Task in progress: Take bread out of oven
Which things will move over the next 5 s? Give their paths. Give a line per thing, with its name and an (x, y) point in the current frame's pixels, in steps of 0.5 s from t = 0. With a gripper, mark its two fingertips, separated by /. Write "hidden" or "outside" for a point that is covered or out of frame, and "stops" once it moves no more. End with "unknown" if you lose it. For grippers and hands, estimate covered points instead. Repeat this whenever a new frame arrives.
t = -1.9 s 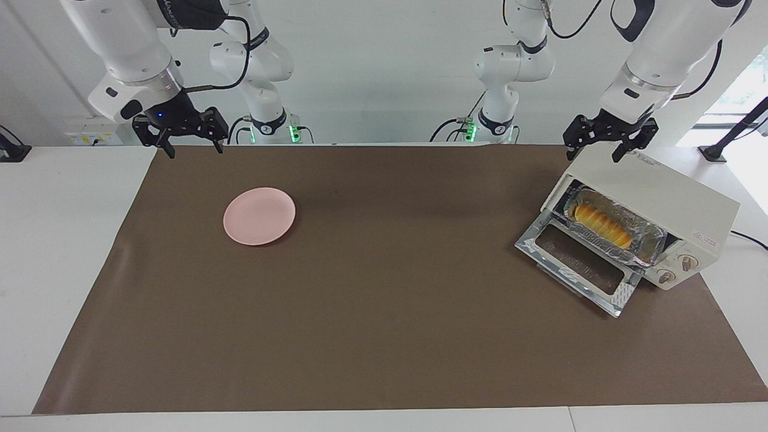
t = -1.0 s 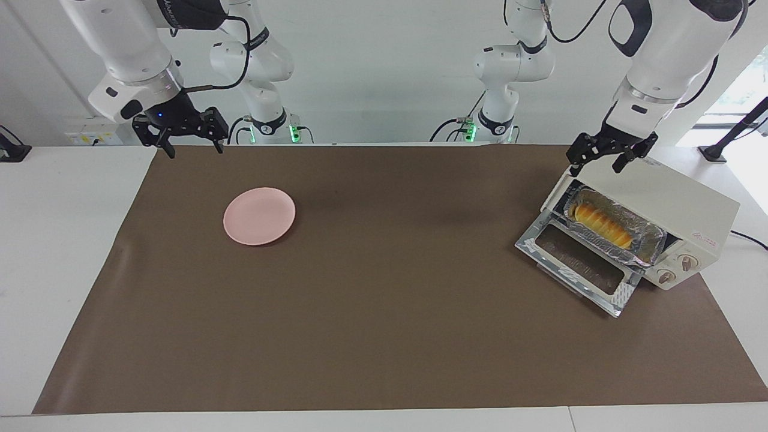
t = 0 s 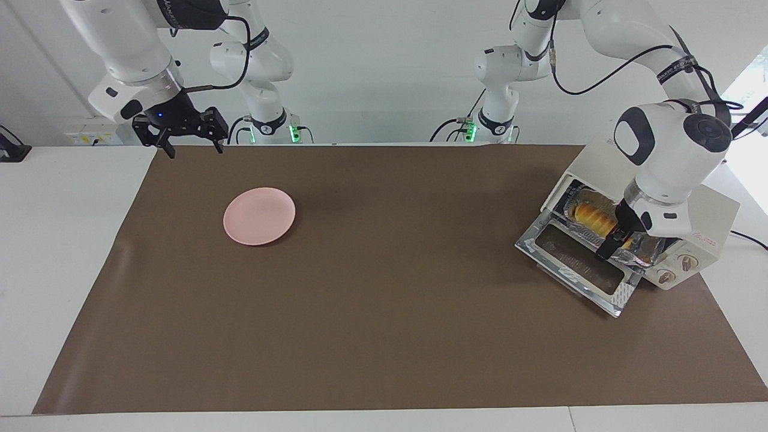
foil tray: (613, 227) (612, 231) (610, 237) (559, 248) (454, 239) (398, 239) (392, 241) stops
golden bread roll: (602, 224) (600, 228) (599, 234) (550, 244) (449, 236) (396, 237) (391, 241) (390, 241) (390, 241) (387, 242) (384, 243)
robot's left gripper: (598, 262)/(615, 239) (587, 265)/(601, 245) (591, 257)/(593, 254) (550, 263)/(550, 263) (407, 241)/(407, 241) (374, 238)/(374, 238) (369, 243)/(392, 241) (485, 222)/(523, 214) (567, 162)/(607, 157) (569, 142)/(608, 139) (570, 151)/(609, 148)
robot's right gripper: (174, 154)/(219, 150) (174, 154)/(219, 150) (174, 154)/(219, 150) (174, 154)/(219, 150) (174, 154)/(218, 150) (171, 154)/(215, 150) (171, 154)/(215, 150) (266, 185)/(307, 183) (347, 235)/(381, 235) (357, 249)/(383, 249) (369, 252)/(371, 252)

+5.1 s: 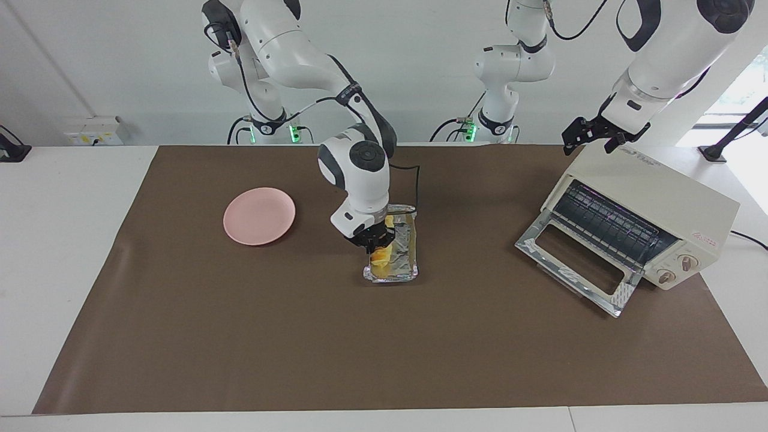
foil tray: (390, 244) (343, 263) (279, 290) (249, 309) (246, 314) stops
golden bread roll: (383, 244) (358, 261) (295, 288) (265, 305) (262, 308) (262, 308) (261, 311) (258, 312) (248, 303) (248, 267) (245, 196)
robot's right gripper: (368, 253)/(369, 253) (300, 269)/(302, 269) (229, 310)/(231, 310) (220, 325)/(224, 324) (202, 289)/(237, 282) (231, 299)/(269, 293) (242, 305)/(266, 301) (250, 303)/(253, 302) (242, 284)/(244, 284) (254, 214)/(256, 214) (240, 189)/(242, 188)

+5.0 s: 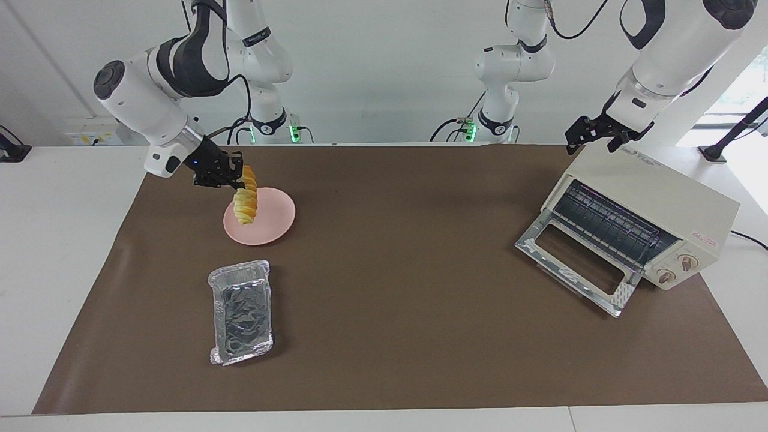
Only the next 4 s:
golden bread roll: (245, 196) (254, 205) (265, 214) (263, 217) (259, 219) stops
robot's right gripper: (242, 189)/(243, 188) (249, 198)/(251, 197) (266, 210)/(267, 209) (260, 213)/(271, 208) (244, 216)/(273, 202) (219, 199)/(254, 184) (181, 155)/(223, 143) (166, 140)/(210, 130) (169, 139)/(214, 132)

